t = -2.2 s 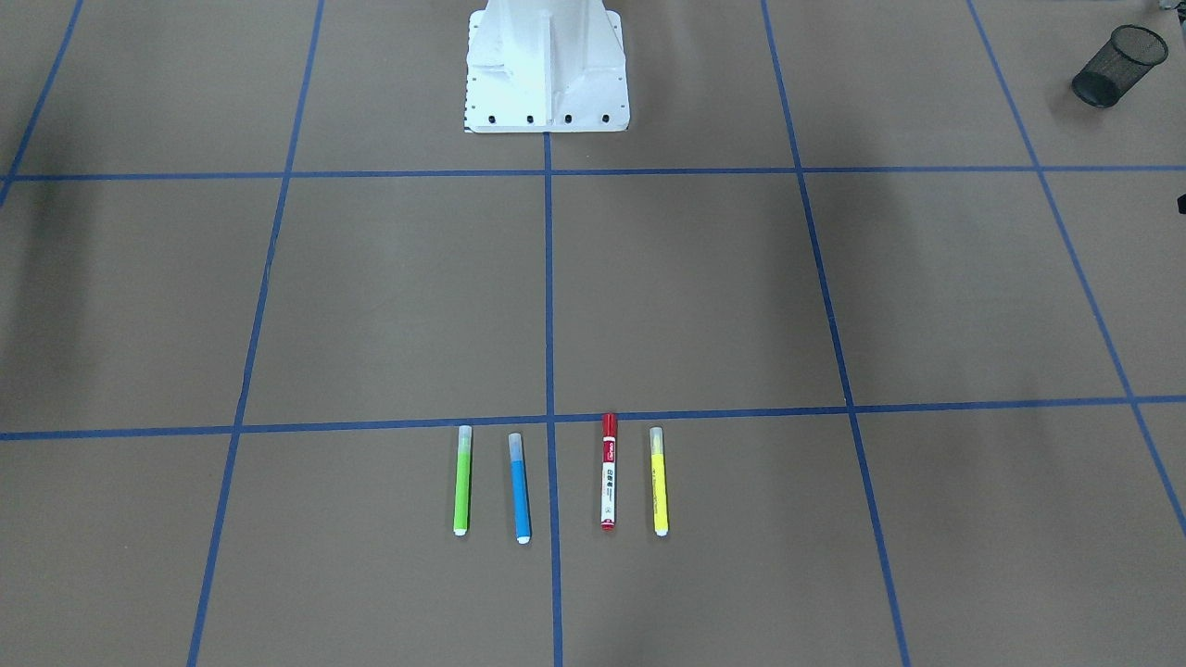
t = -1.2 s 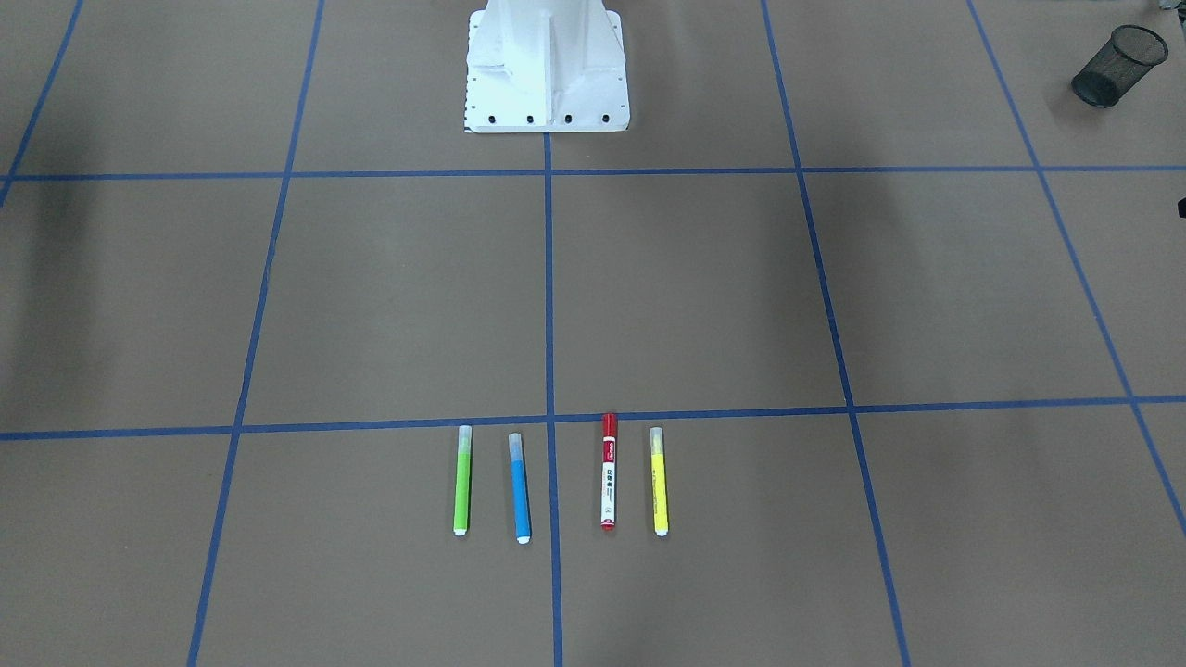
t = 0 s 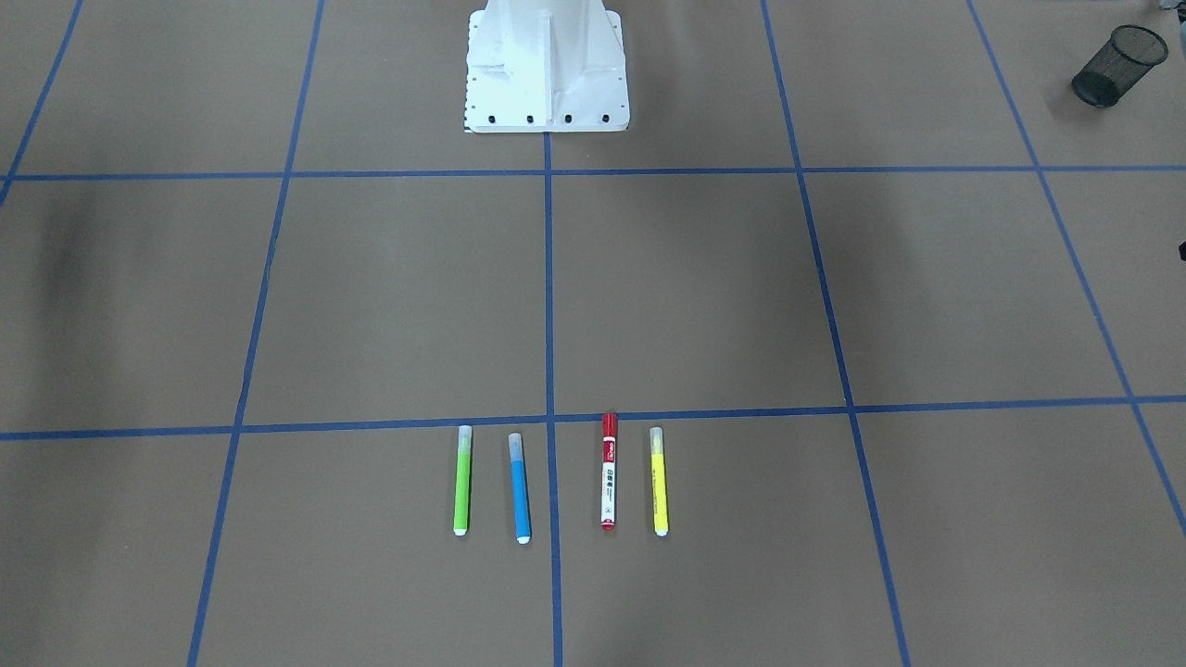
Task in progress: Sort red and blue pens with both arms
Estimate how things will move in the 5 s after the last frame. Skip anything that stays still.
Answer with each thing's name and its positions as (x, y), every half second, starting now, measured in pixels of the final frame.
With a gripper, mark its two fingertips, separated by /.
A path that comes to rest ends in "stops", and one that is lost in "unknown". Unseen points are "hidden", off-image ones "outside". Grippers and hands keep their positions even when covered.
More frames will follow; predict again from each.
robot's left gripper: outside/(1170, 273) (1153, 329)/(1072, 295) (953, 362)/(881, 334) (745, 398)/(673, 384) (655, 435)/(583, 429) (631, 443)/(565, 440) (619, 446)/(578, 444) (615, 444)/(577, 441) stops
robot's right gripper: outside (5, 343)/outside (85, 355)/outside stops

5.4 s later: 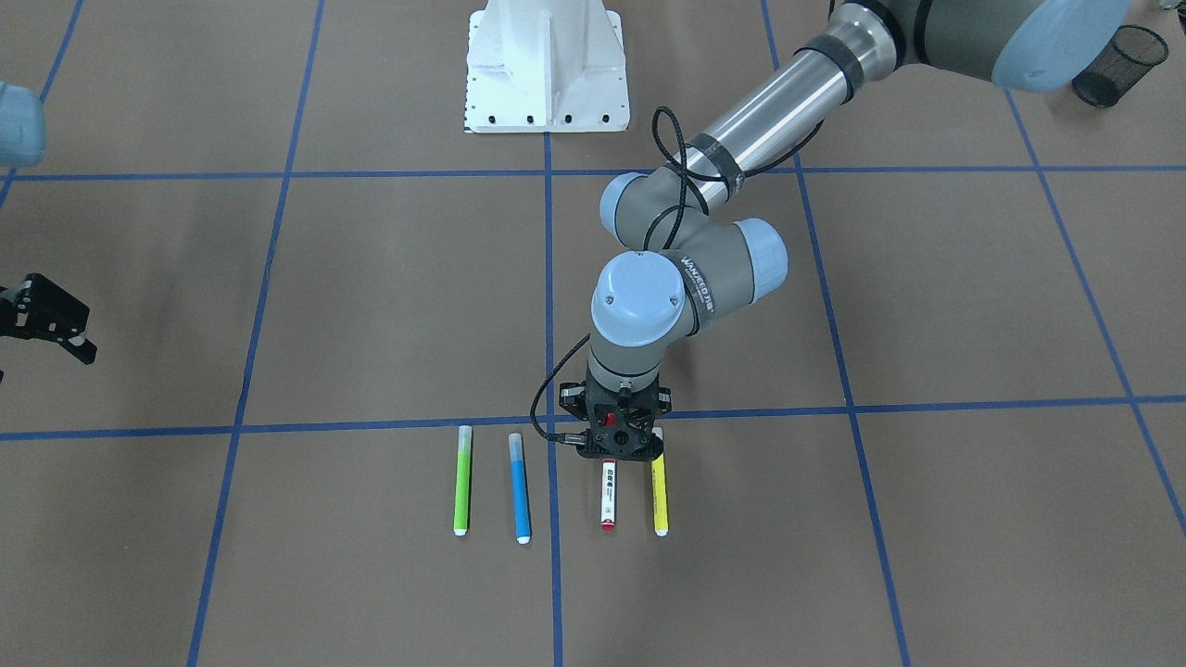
red and white marker: (608, 471) (596, 471) (658, 435) (766, 377) (875, 319) (1046, 268) (1162, 243) hidden hidden hidden hidden
robot's left gripper: (609, 438)/(591, 437) (600, 437)/(587, 436) (594, 408)/(579, 405) (669, 325)/(653, 321) (850, 268)/(833, 263) (1077, 243)/(1059, 238) outside outside outside (1151, 3)/(1150, 3) outside/(1108, 1)

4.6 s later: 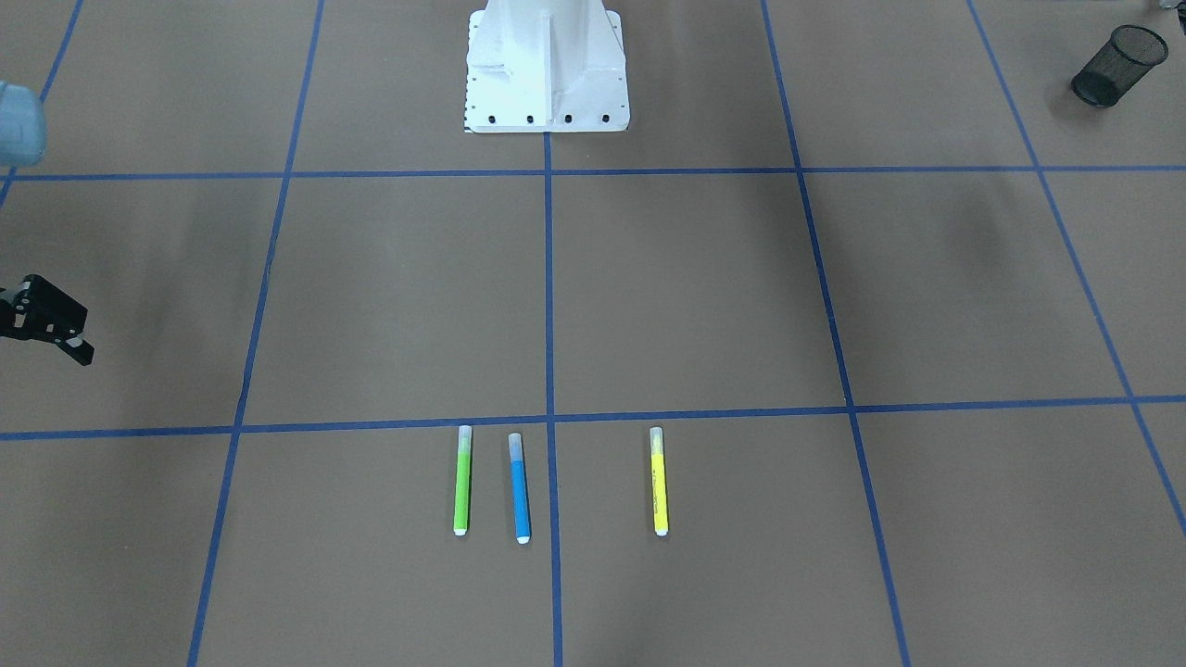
red and white marker: hidden hidden (1156, 7) (1147, 12) (1135, 17) (1131, 22) (1144, 28) (1145, 41) (1129, 61) stops
robot's left gripper: (1142, 1)/(1142, 2) outside/(1107, 0) outside/(1106, 3) (1086, 11)/(1092, 16) (1076, 11)/(1082, 16) (1088, 9)/(1094, 14) (1103, 23)/(1109, 28) (1110, 28)/(1116, 33) (1110, 18)/(1133, 37) (1149, 15)/(1180, 37) outside

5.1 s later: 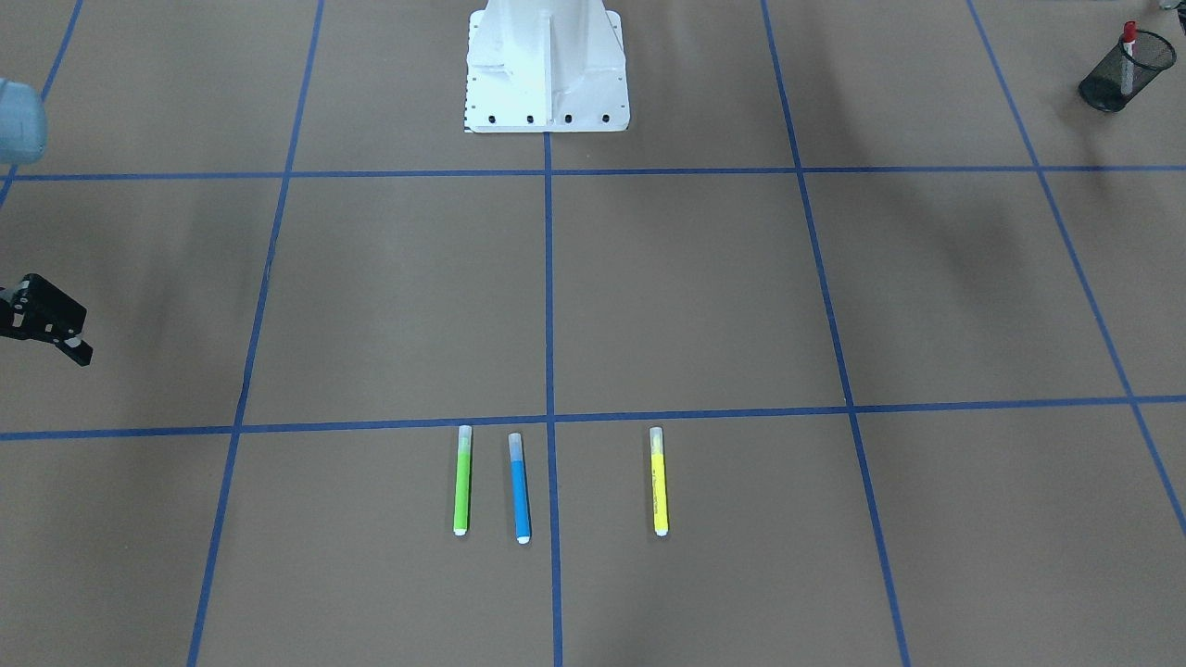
robot's left gripper: outside outside outside outside outside/(1165, 194) stops
robot's right gripper: (87, 363)/(0, 386) (89, 362)/(2, 384) (95, 361)/(10, 381) (160, 356)/(77, 379) (283, 347)/(204, 375) (394, 352)/(315, 381) (471, 400)/(393, 424) (523, 430)/(445, 447) (539, 429)/(468, 446) (547, 428)/(492, 439) (542, 435)/(499, 442)

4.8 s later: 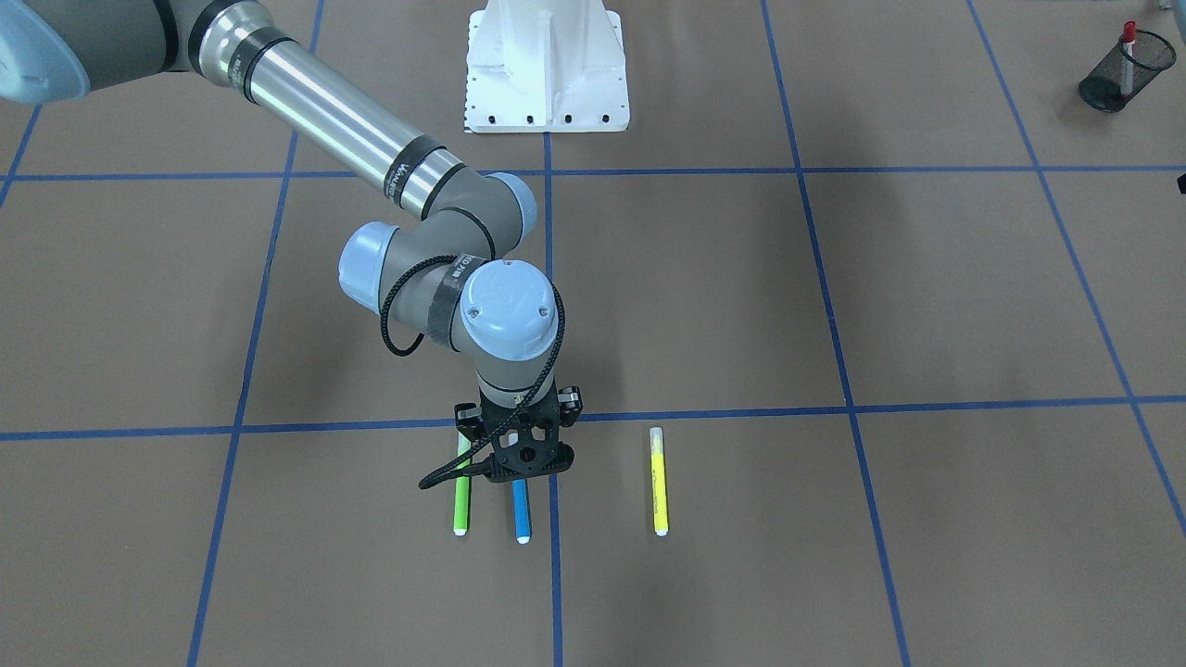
blue pen: (519, 487) (519, 487) (519, 487) (519, 487) (525, 491) (518, 486) (480, 463) (328, 442) (208, 426) hidden hidden
robot's right gripper: (546, 433)/(496, 442) (535, 443)/(498, 447) (530, 449)/(502, 452) (527, 448)/(509, 450) (526, 447)/(513, 449) (538, 448)/(525, 449) (475, 405)/(461, 407) (313, 382)/(298, 385) (156, 343)/(140, 347) (12, 286)/outside outside

